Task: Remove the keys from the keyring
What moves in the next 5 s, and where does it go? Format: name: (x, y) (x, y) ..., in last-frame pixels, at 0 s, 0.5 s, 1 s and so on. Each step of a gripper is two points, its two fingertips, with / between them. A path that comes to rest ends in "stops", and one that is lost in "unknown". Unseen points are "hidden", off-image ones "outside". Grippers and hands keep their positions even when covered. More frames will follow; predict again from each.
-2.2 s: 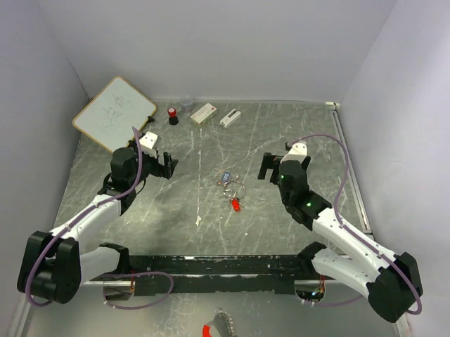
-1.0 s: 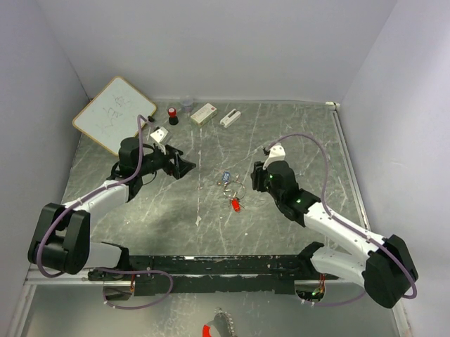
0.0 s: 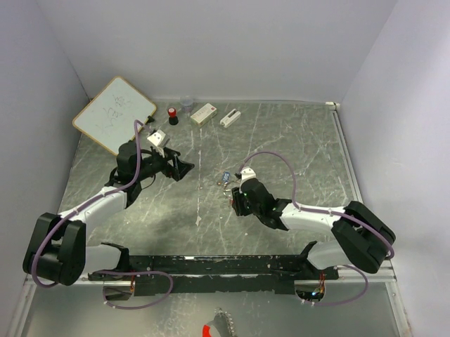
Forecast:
metal keyring with keys: (233, 190) (233, 190) (231, 188) (225, 179) (225, 172) (226, 174) (223, 168) (225, 165) (221, 166) (219, 164) (218, 162)
key with red tag: (236, 204) (235, 204) (230, 199) (228, 176) (230, 161) (229, 158) (228, 153) (227, 149) (225, 147) stops
key with blue tag: (226, 178) (226, 177) (226, 176) (225, 182) (230, 181) (229, 186) (223, 180) (228, 175) (221, 183) stops
robot's left gripper: (181, 155)/(194, 165) (182, 155)/(195, 165) (180, 152)/(193, 163) (181, 153)/(194, 164) (192, 155)/(200, 168) (206, 150)/(211, 167) (198, 126)/(209, 146) (169, 125)/(190, 133) (170, 130)/(190, 139) (187, 138)/(202, 152) (204, 147)/(216, 164)
robot's right gripper: (232, 205)/(239, 202) (233, 205)/(238, 203) (229, 201)/(230, 200) (228, 177)/(229, 176) (231, 162)/(233, 162) (231, 159)/(232, 159) (230, 156)/(231, 155) (228, 151)/(230, 150) (227, 149)/(228, 149) (225, 148)/(226, 147) (224, 146)/(225, 145)

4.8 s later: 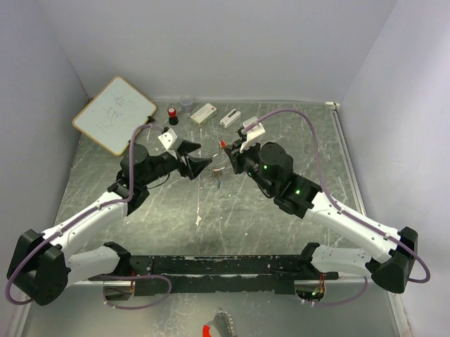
metal keyring with keys: (219, 163) (217, 161) (216, 159) (213, 154) (209, 150) (203, 147) (209, 142) stops
key with red tag: (223, 145) (223, 144) (223, 144) (225, 143) (233, 147) hidden hidden hidden hidden hidden hidden
key with blue tag: (218, 182) (218, 180) (218, 179) (217, 175) (211, 170) (191, 168) hidden (207, 156) (213, 164) (212, 162) (210, 160)
robot's left gripper: (201, 146)/(211, 160) (211, 151)/(221, 165) (217, 152)/(220, 156) (215, 148)/(215, 148) (209, 145)/(209, 145) (207, 142)/(207, 142) (210, 138)/(210, 138) stops
robot's right gripper: (225, 147)/(226, 146) (223, 147)/(224, 146) (221, 148)/(223, 147) (228, 146)/(229, 145) (237, 149)/(239, 149) (227, 155)/(231, 153) (219, 164)/(225, 161) (217, 162)/(225, 158) (214, 162)/(222, 158) (212, 163)/(220, 158) (209, 163)/(217, 158)

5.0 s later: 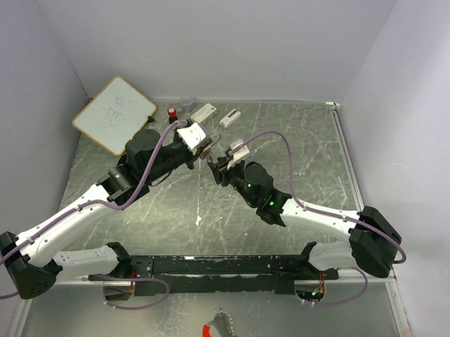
metal keyring with keys: (212, 143) (210, 143) (210, 143) (210, 143) (210, 144) (227, 154) hidden (224, 168) (226, 173) hidden (226, 171)
key with blue tag: (210, 160) (210, 164) (209, 163) (209, 163) (207, 163) (229, 178) hidden (214, 193) (219, 191) hidden (226, 185)
robot's left gripper: (212, 140)/(212, 140) (210, 139)/(210, 139) (210, 139)/(210, 139) (211, 140)/(211, 140) (210, 140)/(210, 140) (204, 133)/(207, 137) (208, 138)/(215, 145) (207, 138)/(215, 144) (211, 146)/(220, 157) (214, 154)/(223, 167) (219, 152)/(229, 166)
robot's right gripper: (209, 163)/(217, 158) (208, 160)/(216, 155) (209, 158)/(217, 153) (208, 155)/(215, 151) (211, 155)/(212, 154) (227, 154)/(229, 154) (237, 152)/(238, 151) (232, 156)/(234, 155) stops

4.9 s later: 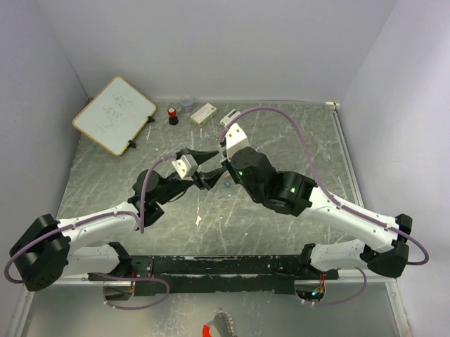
key with blue tag: (228, 184) (212, 195) (227, 192) (226, 190) (225, 185) (226, 189) (225, 190) (223, 190) (222, 190) (221, 190) (218, 193)
robot's left gripper: (219, 152)/(229, 166) (223, 153)/(232, 167) (224, 154)/(232, 165) (226, 155)/(232, 164) (227, 157)/(231, 163) (227, 158)/(232, 164) (229, 161)/(233, 164) (230, 163)/(231, 164) stops

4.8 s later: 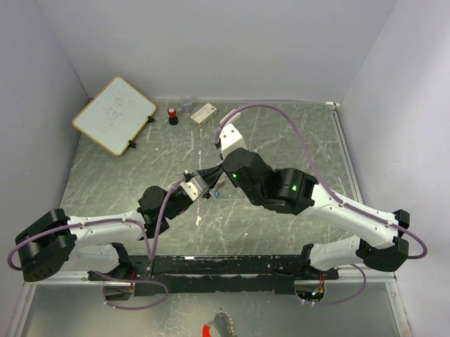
metal keyring with keys: (224, 177) (224, 178) (224, 180) (224, 181) (225, 185) (226, 189) (227, 183) (225, 181) (222, 182) (223, 180) (222, 176)
key with blue tag: (217, 193) (218, 192) (218, 194) (217, 196) (217, 200) (216, 202) (225, 199) (215, 205) (210, 205) (221, 197) (223, 191)
robot's left gripper: (226, 164)/(226, 164) (231, 167)/(231, 167) (232, 169)/(232, 169) (232, 172)/(232, 172) (232, 178)/(232, 178) (231, 184)/(231, 184) (216, 165)/(224, 177) (218, 159)/(231, 177) (222, 160)/(234, 175) (223, 160)/(232, 170) (220, 158)/(228, 166)

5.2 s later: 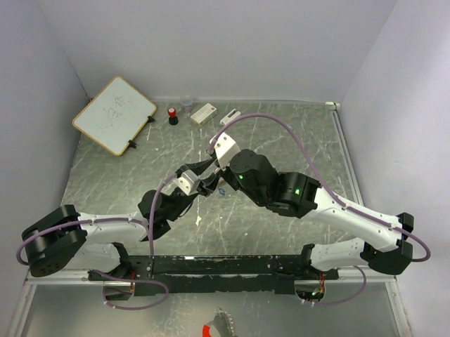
metal keyring with keys: (221, 176) (220, 177) (222, 181) (223, 182) (222, 182) (221, 182) (220, 183) (217, 184) (217, 188) stops
key with blue tag: (221, 190) (218, 190) (215, 196) (219, 199) (219, 198) (222, 199) (220, 199) (214, 199) (211, 203) (213, 203) (224, 190)
robot's left gripper: (217, 157)/(226, 165) (217, 158)/(224, 165) (223, 164)/(228, 170) (224, 167)/(228, 171) (224, 167)/(227, 171) (225, 169)/(225, 169) (223, 169)/(223, 169) (222, 174)/(222, 174) (223, 180)/(223, 180) (225, 184)/(225, 184) (217, 180)/(220, 185)

